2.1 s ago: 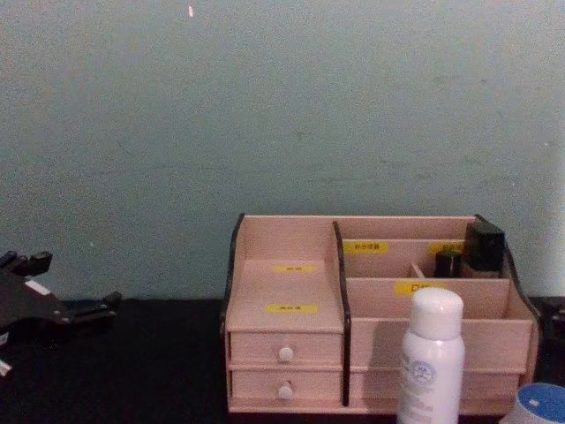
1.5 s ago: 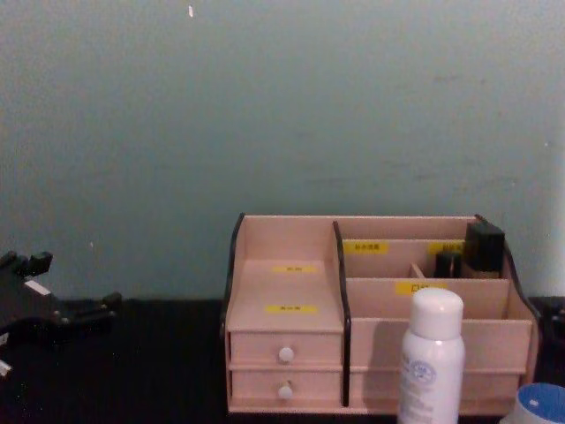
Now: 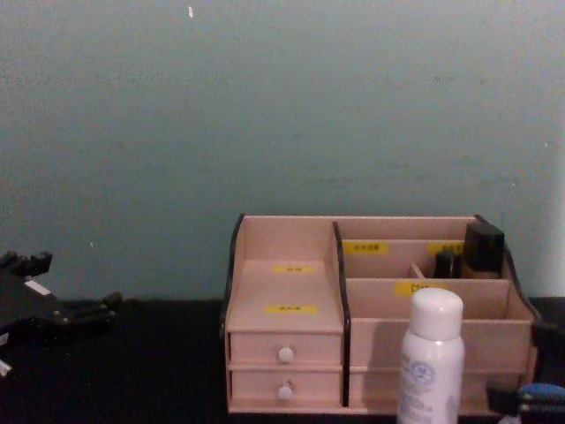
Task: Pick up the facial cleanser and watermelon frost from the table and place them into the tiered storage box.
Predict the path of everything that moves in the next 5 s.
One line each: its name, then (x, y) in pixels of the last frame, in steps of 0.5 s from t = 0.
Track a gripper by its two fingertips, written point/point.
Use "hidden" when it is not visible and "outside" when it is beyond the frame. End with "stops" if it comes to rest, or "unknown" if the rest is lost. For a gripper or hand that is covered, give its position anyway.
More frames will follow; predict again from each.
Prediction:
white spray bottle: (432, 380) (432, 380) (432, 380) (432, 380) (432, 380) (432, 380) (432, 378) (437, 309) (429, 228) (412, 187) (401, 200)
right gripper: (492, 397)/(535, 335) (447, 405)/(489, 347) (425, 401)/(468, 349) (408, 395)/(452, 349) (410, 391)/(449, 352) (412, 388)/(446, 355) (414, 385)/(445, 354) (422, 310)/(453, 287) (414, 224)/(446, 210) (396, 183)/(426, 173) (384, 196)/(412, 185)

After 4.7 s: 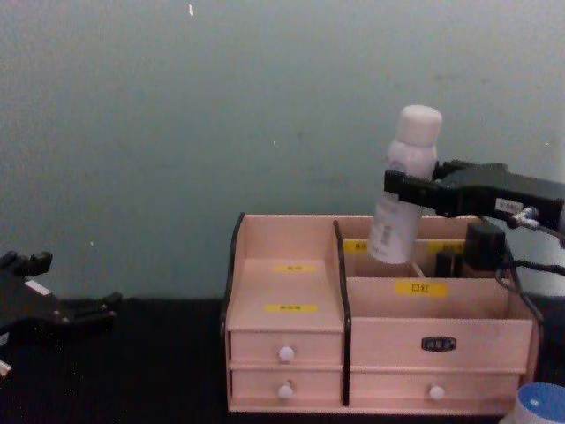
white spray bottle: (405, 185) (399, 207) (395, 235) (395, 240) (395, 244) (395, 249) stops
right gripper: (389, 182)/(418, 172) (381, 202)/(409, 192) (378, 231)/(404, 217) (379, 228)/(413, 213) (381, 226)/(423, 208) (382, 223)/(432, 203) outside outside (536, 415)/(563, 364) (529, 418)/(563, 368) (525, 420)/(560, 375)

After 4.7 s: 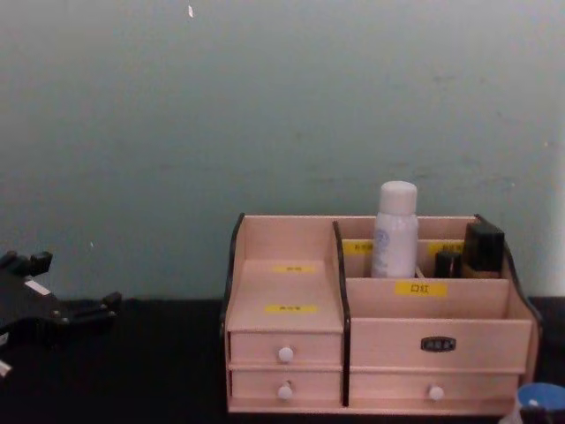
frosted jar with blue lid: (540, 422) (541, 422) (541, 422) (541, 421) (533, 417) (474, 367) (386, 304) (321, 265) (293, 261) (291, 265) (290, 269)
right gripper: (524, 420)/(561, 371) (525, 421)/(559, 378) (526, 422)/(557, 386) (526, 422)/(556, 390) (520, 417)/(551, 385) (460, 357)/(491, 327) (372, 293)/(403, 266) (305, 253)/(337, 228) (275, 251)/(308, 227) (274, 254)/(306, 231) (272, 257)/(304, 235)

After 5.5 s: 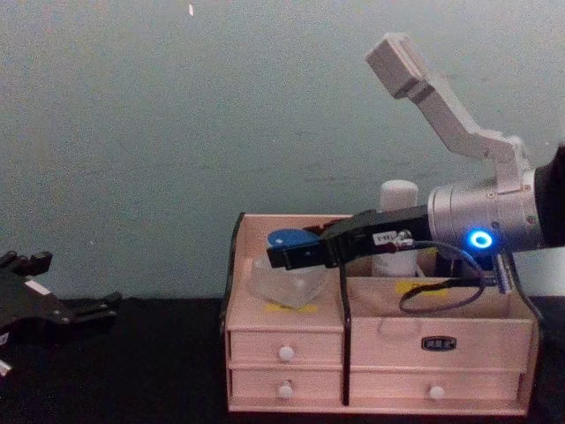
right gripper: (272, 257)/(304, 235) (268, 259)/(310, 232) (280, 253)/(324, 225) (350, 241)/(397, 211) (469, 255)/(529, 223) outside outside outside outside outside outside

